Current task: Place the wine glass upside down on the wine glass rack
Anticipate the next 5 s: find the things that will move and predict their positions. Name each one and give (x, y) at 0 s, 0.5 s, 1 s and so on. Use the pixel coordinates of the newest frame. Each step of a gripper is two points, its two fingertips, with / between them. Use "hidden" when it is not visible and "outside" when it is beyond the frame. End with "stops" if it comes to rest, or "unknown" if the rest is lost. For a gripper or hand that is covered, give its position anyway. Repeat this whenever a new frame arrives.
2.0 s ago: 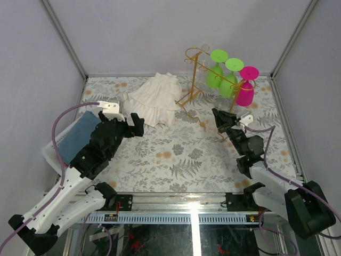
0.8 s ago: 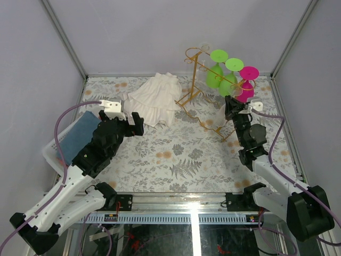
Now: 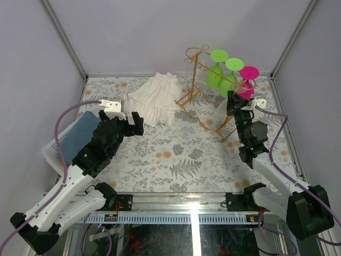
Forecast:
clear wine glass: (229, 103) (228, 104) (230, 109) (228, 111) (224, 106) (228, 104) (229, 104) (231, 109) (232, 106) stops
robot's right gripper: (230, 91)/(231, 91) (230, 92)/(231, 92) (232, 97)/(233, 97) (229, 99)/(230, 99) (225, 92)/(226, 92) (229, 91)/(230, 91) (231, 92)/(232, 92) (233, 96)/(234, 96) (233, 97)/(239, 98) (232, 106)/(244, 104) (196, 137)/(209, 124)

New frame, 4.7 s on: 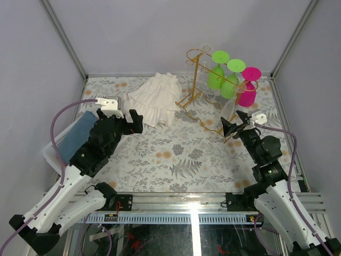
clear wine glass: (127, 106) (127, 106) (127, 106) (127, 106) (127, 106) (128, 100) (147, 99) (174, 102) (178, 105) (178, 107) (181, 109)
robot's left gripper: (121, 115)/(142, 115) (117, 113)/(139, 114) (110, 115)/(132, 114) (108, 116)/(130, 115) (108, 116)/(130, 116) (106, 117)/(128, 116) (106, 118)/(126, 116) (138, 127)/(151, 123) (154, 123)/(163, 121) (162, 122)/(165, 121) (162, 120)/(163, 120)
robot's right gripper: (221, 117)/(236, 111) (172, 147)/(182, 133) (129, 118)/(140, 107) (117, 110)/(129, 99) (119, 109)/(126, 102) (121, 108)/(127, 101) (136, 97)/(144, 90) (163, 103)/(172, 95) (165, 107)/(173, 98) (164, 109)/(171, 100) (167, 109)/(174, 100)

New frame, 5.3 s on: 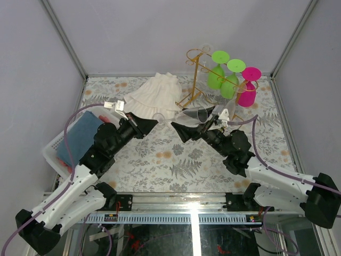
clear wine glass: (184, 117) (178, 122) (178, 141) (182, 156) (182, 160) (179, 159) (180, 159) (182, 159) (184, 157) (185, 154) (188, 137)
robot's left gripper: (158, 121)/(158, 121) (148, 117)/(148, 117) (152, 127)/(153, 127) (164, 137)/(164, 137) (169, 139)/(169, 139) (167, 138)/(167, 138) (168, 137)/(168, 138) (169, 136)/(169, 137) (169, 137)/(169, 138) (165, 127)/(173, 138) (149, 109)/(162, 115)
robot's right gripper: (172, 122)/(183, 109) (191, 143)/(202, 130) (199, 151)/(210, 139) (179, 157)/(184, 150) (174, 156)/(176, 153) (172, 154)/(174, 151) (168, 155)/(172, 150) (171, 154)/(175, 147) (173, 149)/(173, 148) (177, 144)/(177, 144) (185, 135)/(185, 135)

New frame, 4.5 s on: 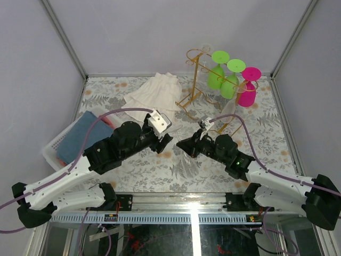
clear wine glass: (185, 154) (188, 136) (186, 112) (186, 95) (194, 91) (197, 87) (198, 87) (200, 88) (202, 88) stops
robot's left gripper: (164, 126)/(173, 137) (148, 108)/(162, 114) (144, 112)/(161, 118) stops
robot's right gripper: (178, 143)/(178, 143) (185, 133)/(185, 133) (185, 105)/(185, 105) (186, 85)/(186, 85) (195, 82)/(196, 82) (198, 77)/(198, 77) (201, 77)/(201, 77) (203, 79)/(203, 79) (206, 81)/(206, 81) (206, 82)/(210, 82) (202, 88)/(211, 88)

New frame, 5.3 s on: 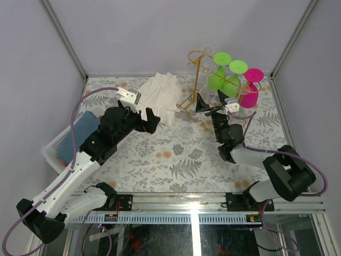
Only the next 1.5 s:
robot's left gripper: (142, 111)/(160, 117) (133, 114)/(152, 119) (123, 125)/(142, 127) (121, 133)/(140, 135)
robot's right gripper: (199, 92)/(218, 89) (189, 114)/(207, 104) (219, 142)/(236, 132) (225, 145)/(242, 138)

